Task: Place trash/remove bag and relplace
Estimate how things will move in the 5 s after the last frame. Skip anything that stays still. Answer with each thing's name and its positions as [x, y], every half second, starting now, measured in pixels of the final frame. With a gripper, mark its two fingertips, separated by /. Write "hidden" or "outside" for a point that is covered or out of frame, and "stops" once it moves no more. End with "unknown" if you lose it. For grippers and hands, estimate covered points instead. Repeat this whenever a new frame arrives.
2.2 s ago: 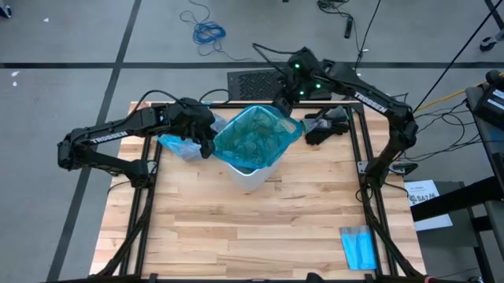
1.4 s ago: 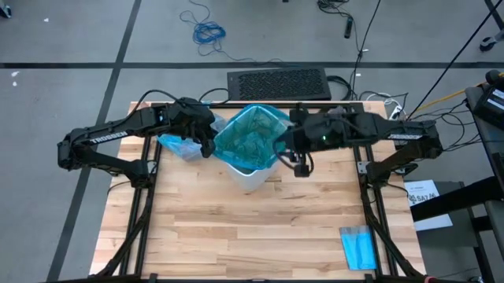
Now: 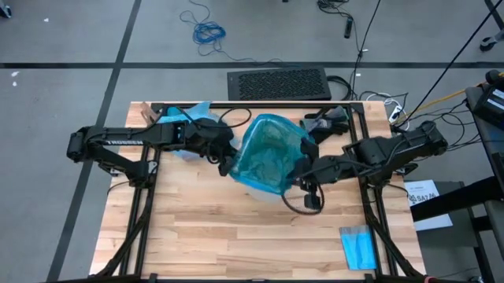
robot's left gripper: [243, 156]/[243, 156] [244, 157]/[244, 157] [246, 164]/[246, 164] [244, 166]/[244, 166] [238, 163]/[239, 165] [230, 168]/[231, 170] [236, 158]/[236, 160] stops
robot's right gripper: [287, 182]/[287, 178] [293, 190]/[293, 190] [299, 190]/[299, 190] [300, 185]/[300, 185] [301, 188]/[302, 181] [301, 188]/[302, 181] [308, 176]/[310, 169] [315, 168]/[317, 161] stops

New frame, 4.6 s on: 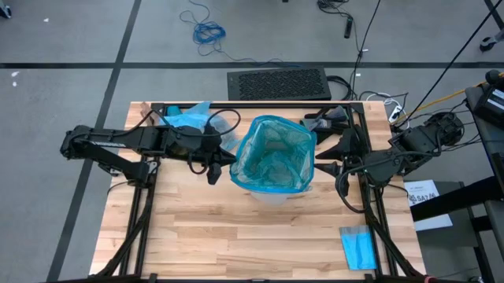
robot's left gripper: [236, 158]/[237, 160] [236, 158]/[237, 160] [236, 158]/[237, 160] [236, 158]/[237, 160] [241, 155]/[242, 156] [237, 160]/[238, 162] [230, 147]/[231, 152] [232, 159]/[232, 165] [238, 163]/[239, 168] [237, 159]/[238, 164] [236, 156]/[237, 161]
robot's right gripper: [314, 165]/[316, 158] [314, 164]/[316, 158] [314, 165]/[316, 158] [315, 161]/[317, 154] [315, 148]/[318, 142] [314, 139]/[317, 133] [313, 139]/[317, 133] [300, 130]/[301, 128] [305, 128]/[305, 128] [302, 130]/[302, 130] [304, 122]/[304, 122]

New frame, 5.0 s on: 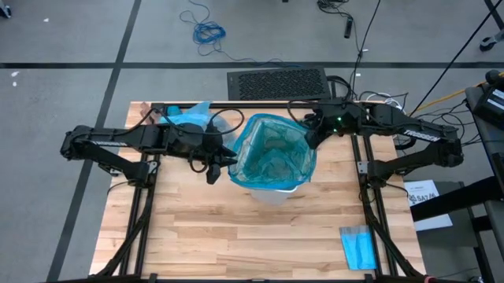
robot's left gripper: [236, 156]/[237, 161] [235, 154]/[236, 159] [237, 150]/[238, 156] [236, 149]/[238, 155] [243, 157]/[244, 163] [244, 158]/[245, 164] [244, 159]/[245, 164] [244, 159]/[245, 164] [247, 158]/[248, 163] [249, 152]/[250, 157] [244, 155]/[245, 160]
robot's right gripper: [304, 122]/[304, 122] [304, 117]/[304, 117] [285, 119]/[285, 119] [282, 117]/[282, 117] [281, 124]/[281, 124] [282, 119]/[282, 119] [307, 119]/[307, 119] [309, 149]/[309, 149] [312, 157]/[312, 157] [298, 141]/[298, 141] [310, 138]/[310, 138]

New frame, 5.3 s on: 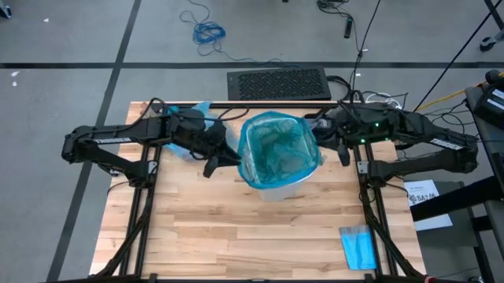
robot's left gripper: [240, 158]/[240, 163] [248, 170]/[248, 175] [257, 180]/[257, 185] [258, 180]/[258, 185] [258, 178]/[259, 183] [259, 181]/[259, 186] [263, 186]/[263, 191] [263, 188]/[263, 193] [263, 187]/[263, 192] [263, 187]/[263, 192] [259, 193]/[260, 198]
robot's right gripper: [315, 143]/[315, 143] [310, 155]/[310, 155] [318, 166]/[318, 166] [323, 165]/[323, 165] [313, 162]/[313, 162] [313, 170]/[313, 170] [314, 174]/[314, 174] [313, 166]/[313, 166] [311, 170]/[311, 170] [313, 173]/[313, 173] [306, 174]/[306, 174]

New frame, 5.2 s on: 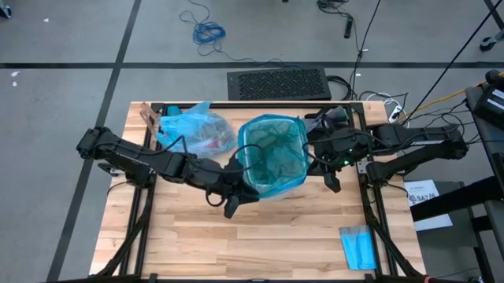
blue trash bag liner: [272, 155] [271, 154] [272, 151] [278, 146] [283, 141] [284, 142] [287, 144] [292, 144] [297, 141] [299, 142] [301, 140]
white plastic bin: [272, 158] [271, 158] [272, 156] [277, 153] [283, 149] [284, 148] [287, 148] [292, 148] [296, 148] stops
robot's left gripper: [259, 194]/[259, 200] [256, 192]/[258, 198] [255, 187]/[257, 192] [258, 184]/[259, 190] [266, 177]/[268, 183] [271, 179]/[273, 184] [277, 178]/[277, 183] [272, 145]/[275, 150] [273, 130]/[276, 134] stops
robot's right gripper: [306, 174]/[306, 174] [301, 175]/[301, 175] [302, 175]/[302, 175] [312, 174]/[312, 174] [317, 167]/[317, 167] [311, 166]/[311, 166] [308, 166]/[308, 166] [310, 171]/[310, 171] [309, 170]/[309, 170] [312, 172]/[312, 172] [324, 177]/[323, 174]

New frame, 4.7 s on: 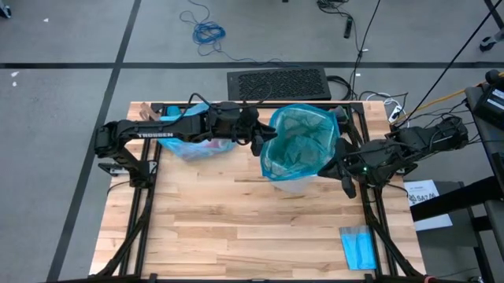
blue trash bag liner: [299, 142] [302, 139] [305, 135] stops
white plastic bin: [298, 150] [301, 147] [303, 144] [305, 141] stops
robot's left gripper: [275, 131]/[277, 135] [275, 131]/[277, 135] [275, 131]/[277, 135] [275, 131]/[277, 135] [274, 132]/[276, 136] [271, 134]/[273, 138] [272, 132]/[275, 137] [273, 135]/[275, 140] [268, 129]/[270, 134] [275, 140]/[275, 146] [276, 144]/[276, 151]
robot's right gripper: [317, 174]/[317, 174] [326, 177]/[324, 169] [321, 166]/[321, 165] [323, 170]/[323, 170] [313, 172]/[313, 172] [311, 172]/[311, 172] [314, 179]/[313, 174] [320, 182]/[318, 171] [325, 167]/[324, 155] [332, 117]/[335, 114] [320, 107]/[324, 104]

